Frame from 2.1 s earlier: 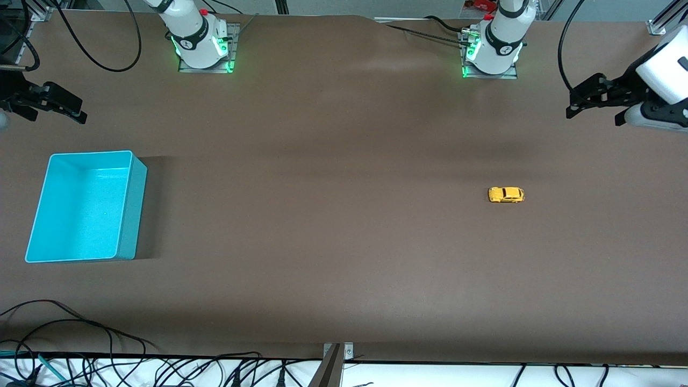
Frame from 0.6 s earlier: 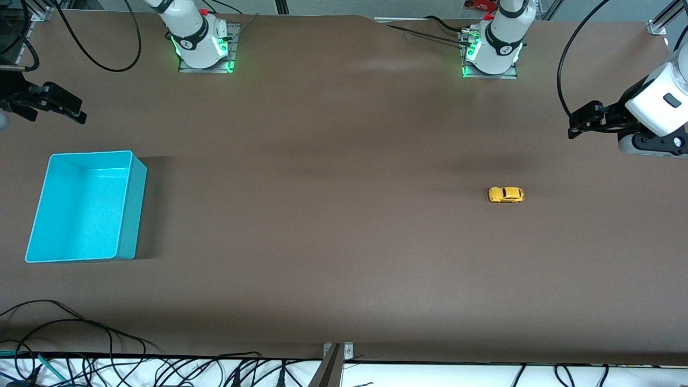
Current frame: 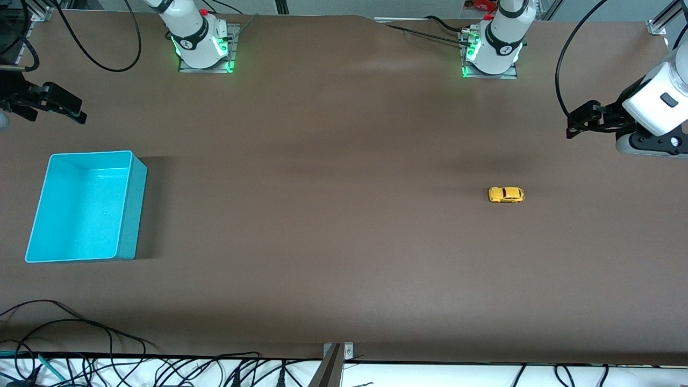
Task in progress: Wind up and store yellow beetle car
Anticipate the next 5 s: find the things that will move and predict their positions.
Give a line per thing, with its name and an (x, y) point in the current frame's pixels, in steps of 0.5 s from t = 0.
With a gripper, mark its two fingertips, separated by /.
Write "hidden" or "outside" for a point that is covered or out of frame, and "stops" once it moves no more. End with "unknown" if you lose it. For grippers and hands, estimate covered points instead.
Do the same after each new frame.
robot's left gripper: (571, 133)/(615, 137) (570, 133)/(614, 137) (570, 135)/(614, 139) (564, 134)/(607, 137) (552, 152)/(591, 154) (542, 171)/(577, 172) (529, 179)/(560, 179) (519, 173)/(549, 180) (519, 166)/(537, 189) (514, 171)/(522, 197) (507, 174)/(513, 200)

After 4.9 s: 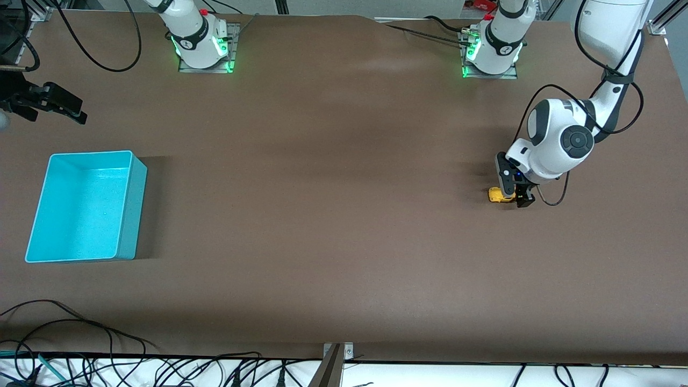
yellow beetle toy car: (506, 195) (506, 195) (506, 194) (506, 194) (509, 194) (520, 195) (532, 195) (526, 195) (503, 195) (468, 194) (375, 192)
robot's left gripper: (508, 174)/(514, 200) (505, 178)/(511, 201) (505, 186)/(506, 198) (505, 187)/(506, 199) (507, 187)/(509, 199) (517, 188)/(519, 200) (533, 189)/(535, 201) (541, 189)/(543, 202) (539, 189)/(542, 208) (540, 188)/(544, 214) (545, 192)/(550, 218)

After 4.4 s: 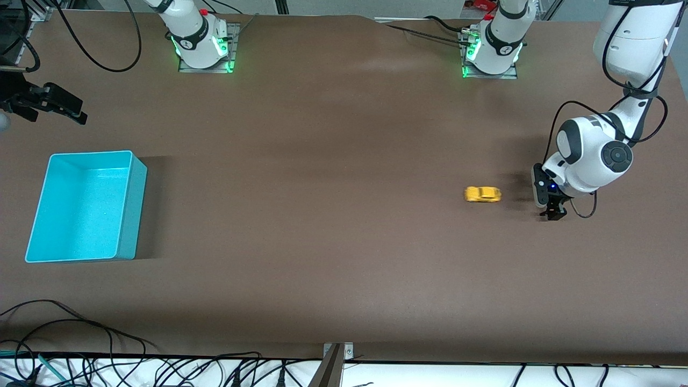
yellow beetle toy car: (483, 195) (390, 192) (298, 190) (249, 189) (241, 189) stops
robot's left gripper: (540, 188)/(544, 214) (543, 191)/(548, 217) (554, 191)/(561, 218) (565, 185)/(572, 213) (571, 173)/(579, 203) (592, 154)/(604, 187) (606, 127)/(636, 159) (592, 109)/(634, 127) (578, 108)/(621, 117) (578, 117)/(620, 119) (575, 117)/(618, 119)
robot's right gripper: (37, 117)/(83, 120) (37, 117)/(83, 120) (37, 117)/(83, 120) (37, 117)/(83, 120) (39, 119)/(84, 122) (72, 142)/(111, 150) (142, 165)/(168, 188) (172, 167)/(184, 198) (201, 181)/(201, 211) (220, 175)/(217, 203) (233, 173)/(230, 200)

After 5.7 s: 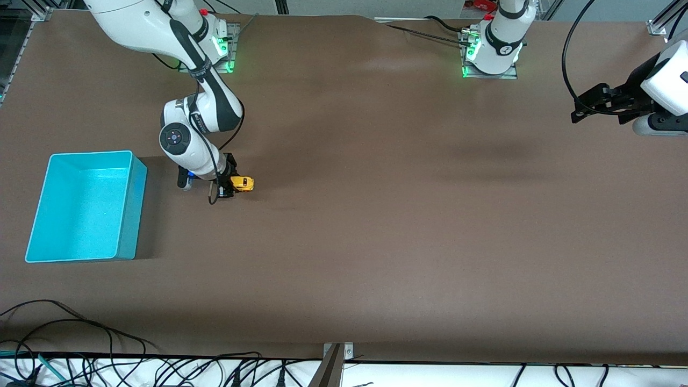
yellow beetle toy car: (237, 184) (237, 182) (215, 181) (146, 187) (111, 184) (87, 182) (104, 195) stops
robot's right gripper: (236, 178)/(235, 191) (236, 177)/(235, 190) (211, 176)/(211, 191) (140, 183)/(144, 198) (97, 180)/(108, 192) (80, 183)/(92, 190) (86, 188)/(104, 198) (39, 171)/(67, 188) outside/(33, 166) (43, 163)/(80, 175) (45, 153)/(85, 159)

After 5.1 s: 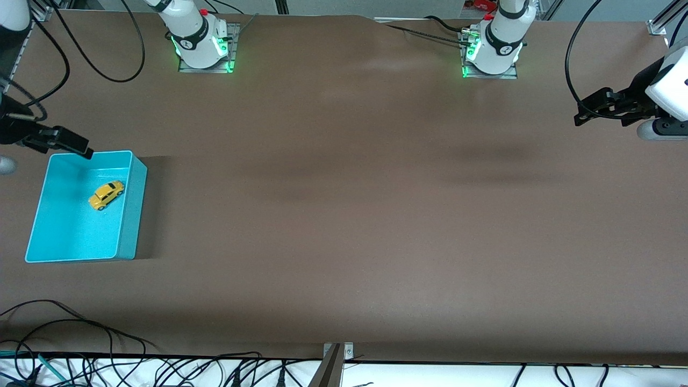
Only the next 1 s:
robot's right gripper: (49, 149)/(90, 154) (45, 144)/(86, 149) (33, 130)/(75, 136)

